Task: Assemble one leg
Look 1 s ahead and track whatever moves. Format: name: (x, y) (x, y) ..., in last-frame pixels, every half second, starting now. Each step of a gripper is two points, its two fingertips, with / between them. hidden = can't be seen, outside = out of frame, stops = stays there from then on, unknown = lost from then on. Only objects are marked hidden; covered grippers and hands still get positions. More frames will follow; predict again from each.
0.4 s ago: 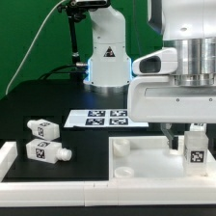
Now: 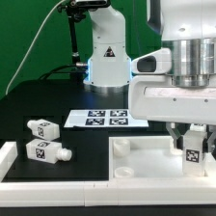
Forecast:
gripper: (185, 148)/(203, 150) (185, 145)/(196, 151) (190, 144)/(192, 151)

